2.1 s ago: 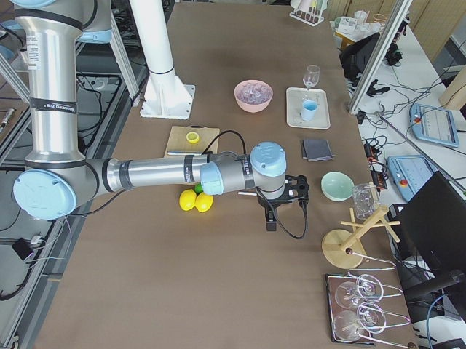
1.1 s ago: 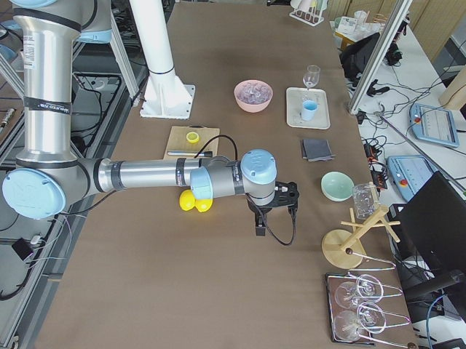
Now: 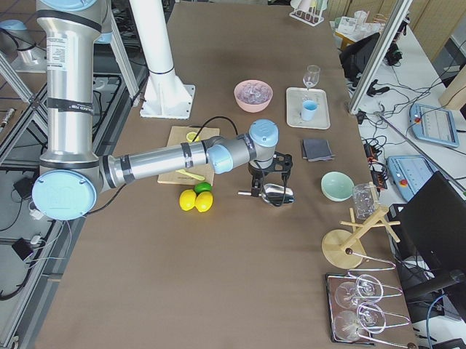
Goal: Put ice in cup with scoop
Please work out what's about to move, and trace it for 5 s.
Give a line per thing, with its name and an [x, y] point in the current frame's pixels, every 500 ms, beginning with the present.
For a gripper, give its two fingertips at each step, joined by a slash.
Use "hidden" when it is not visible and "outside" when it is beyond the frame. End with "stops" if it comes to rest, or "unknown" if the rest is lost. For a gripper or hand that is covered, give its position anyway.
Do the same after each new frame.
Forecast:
metal scoop: [272, 194] [272, 194] [272, 194] [271, 189] [270, 183] [274, 165] [278, 138] [273, 123] [267, 107] [263, 99] [259, 94]
robot's left gripper: [270, 1]/[269, 6] [272, 9]/[268, 13] [267, 33]/[259, 36] [256, 61]/[244, 63] [251, 71]/[238, 73] [250, 76]/[237, 78] [250, 76]/[236, 78] [248, 78]/[233, 80] [249, 83]/[234, 86] [252, 88]/[237, 91] [260, 86]/[246, 88]
robot's right gripper: [259, 173]/[256, 194] [253, 186]/[254, 205] [247, 184]/[250, 203] [246, 186]/[249, 203] [247, 193]/[248, 199] [246, 172]/[247, 176] [258, 141]/[259, 145] [263, 130]/[266, 133] [257, 115]/[261, 117] [243, 111]/[248, 112] [240, 109]/[245, 110]

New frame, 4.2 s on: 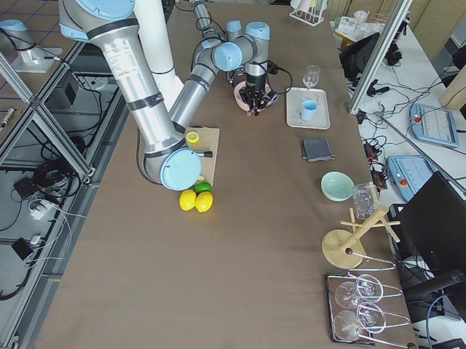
metal scoop: [265, 101] [262, 97] [258, 93] [255, 89] [255, 91] [255, 93] [255, 95] [255, 95] [255, 96] stops
robot's left gripper: [249, 85]/[235, 88] [255, 87]/[240, 90] [263, 85]/[249, 88] [263, 87]/[248, 88] [263, 87]/[248, 88] [262, 88]/[247, 88] [262, 89]/[247, 90] stops
robot's right gripper: [251, 113]/[255, 115] [240, 109]/[244, 110] [244, 107]/[249, 108] [252, 97]/[257, 97] [253, 98]/[258, 99] [255, 99]/[259, 100] [256, 100]/[260, 101] [256, 100]/[260, 101] [256, 103]/[260, 103] [253, 112]/[257, 113] [251, 117]/[255, 117]

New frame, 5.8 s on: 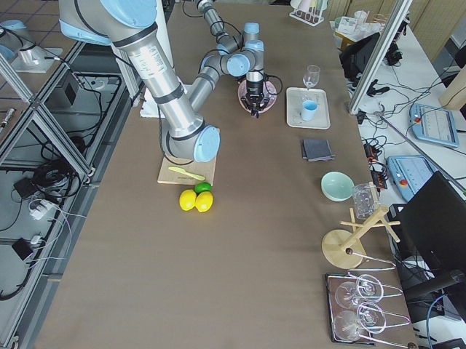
metal scoop: [253, 100] [250, 100] [249, 96] [248, 92] [247, 87] [253, 89] [265, 92] [283, 95] [300, 98] stops
robot's left gripper: [257, 89]/[242, 89] [257, 89]/[242, 89] [256, 89]/[241, 89] [256, 89]/[241, 89] [256, 89]/[241, 88] [257, 83]/[242, 83] [259, 78]/[244, 78] [272, 66]/[257, 68] [286, 46]/[273, 52] [285, 26]/[276, 31] [280, 7]/[277, 11]
robot's right gripper: [253, 117]/[257, 117] [251, 117]/[255, 118] [251, 115]/[255, 115] [249, 112]/[253, 112] [247, 101]/[252, 101] [247, 98]/[251, 98] [254, 105]/[258, 106] [264, 108]/[267, 111] [276, 107]/[278, 110] [280, 100]/[281, 103] [280, 99]/[282, 102]

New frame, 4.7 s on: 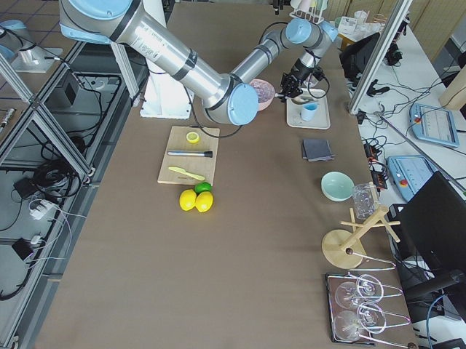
metal scoop: [301, 98] [300, 98] [300, 97] [298, 100] [296, 103] [294, 105] [282, 130] [270, 155] [262, 179] [257, 196] [259, 200]
robot's left gripper: [282, 15]/[277, 20] [273, 4]/[271, 9] [265, 2]/[265, 7] outside/[262, 4] stops
robot's right gripper: [279, 99]/[281, 102] [279, 99]/[281, 102] [279, 97]/[282, 100] [280, 97]/[283, 100] [280, 98]/[282, 101] [271, 110]/[274, 113] [251, 132]/[253, 135] [243, 157]/[243, 161] [238, 182]/[238, 186] [232, 197]/[232, 201] [233, 207]/[233, 212]

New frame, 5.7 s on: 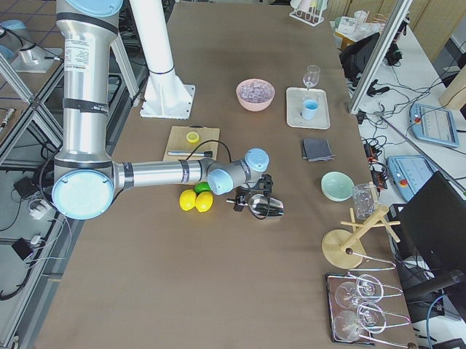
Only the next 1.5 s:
robot's right gripper: [236, 190]/[236, 207] [242, 178]/[240, 198] [258, 186]/[258, 209] [251, 214]/[253, 241]

